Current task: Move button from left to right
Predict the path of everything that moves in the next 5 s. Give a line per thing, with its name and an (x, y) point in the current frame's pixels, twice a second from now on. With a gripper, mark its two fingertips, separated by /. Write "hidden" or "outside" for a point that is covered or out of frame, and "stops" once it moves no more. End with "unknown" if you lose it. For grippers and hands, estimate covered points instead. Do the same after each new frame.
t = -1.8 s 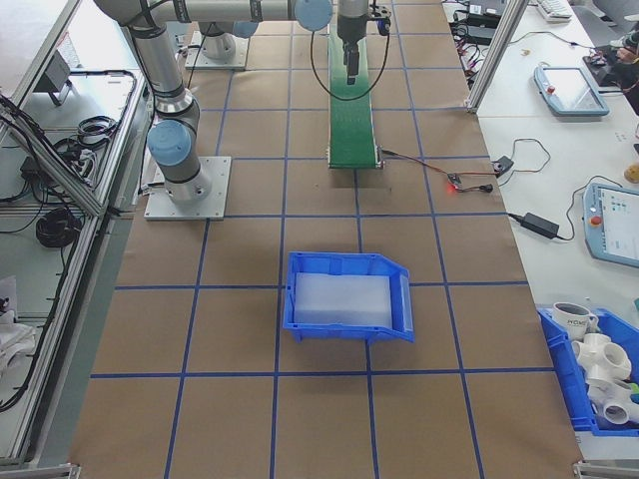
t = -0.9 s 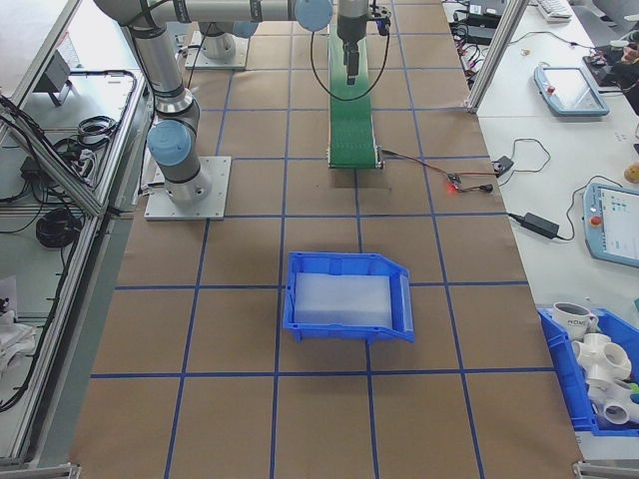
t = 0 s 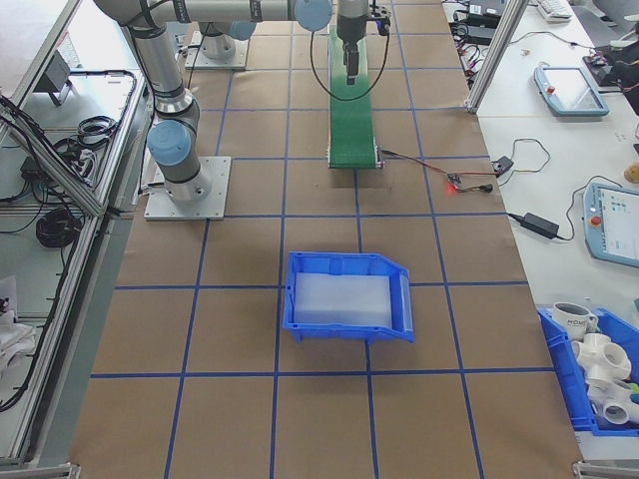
robot's left gripper: outside outside outside (348, 9)/(348, 9) (353, 16)/(353, 16) (353, 27)/(353, 27) (351, 29)/(353, 29) (340, 23)/(361, 25) (340, 22)/(360, 25) (340, 21)/(360, 25) (343, 17)/(361, 24)
robot's right gripper: (349, 67)/(351, 86) (349, 67)/(351, 86) (349, 67)/(351, 86) (347, 69)/(350, 88) (347, 70)/(349, 88) (347, 70)/(349, 89) (347, 70)/(349, 89) (348, 70)/(350, 88) (348, 70)/(350, 89) (349, 72)/(352, 91) (364, 87)/(367, 106)

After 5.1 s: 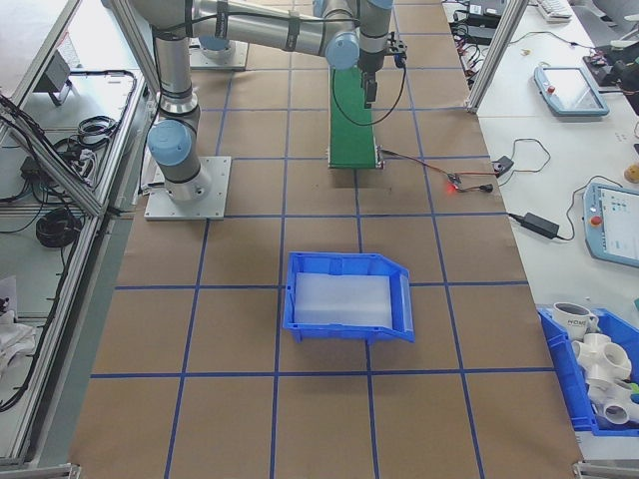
green push button: hidden hidden hidden hidden hidden (353, 118) (359, 131) (365, 147) (364, 189) (358, 244) (352, 297)
robot's left gripper: (345, 15)/(361, 23) outside/(358, 1) outside outside/(351, 3) stops
robot's right gripper: (366, 90)/(369, 109) (360, 101)/(362, 120) (357, 99)/(354, 120) (357, 91)/(352, 113) (359, 89)/(355, 110) (358, 112)/(358, 119) (360, 130)/(360, 130) (372, 146)/(372, 146) (369, 188)/(369, 188) (358, 261)/(358, 261) (344, 296)/(363, 301)

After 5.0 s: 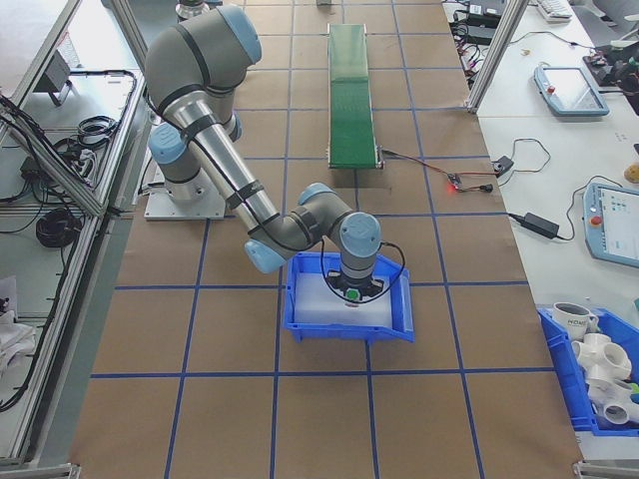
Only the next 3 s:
robot's left gripper: outside/(350, 0) outside outside outside outside outside outside
robot's right gripper: (344, 296)/(363, 300) (334, 298)/(367, 305) (327, 268)/(359, 282) (327, 187)/(349, 211) (346, 108)/(356, 129) (338, 67)/(344, 86) (336, 63)/(342, 82)

